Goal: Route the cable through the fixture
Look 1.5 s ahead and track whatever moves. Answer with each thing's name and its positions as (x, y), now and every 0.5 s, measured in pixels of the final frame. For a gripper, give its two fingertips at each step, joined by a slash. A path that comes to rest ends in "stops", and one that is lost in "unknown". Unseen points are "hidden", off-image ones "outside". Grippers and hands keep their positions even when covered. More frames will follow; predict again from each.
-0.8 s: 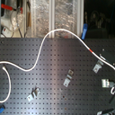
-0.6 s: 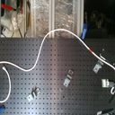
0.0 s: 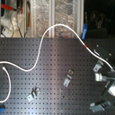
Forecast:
white cable with red mark: (39, 51) (40, 49) (40, 47) (40, 47)
robot's right gripper: (110, 70)/(111, 69) (101, 63)/(101, 62) (94, 59)/(94, 58) (92, 58)/(93, 58)

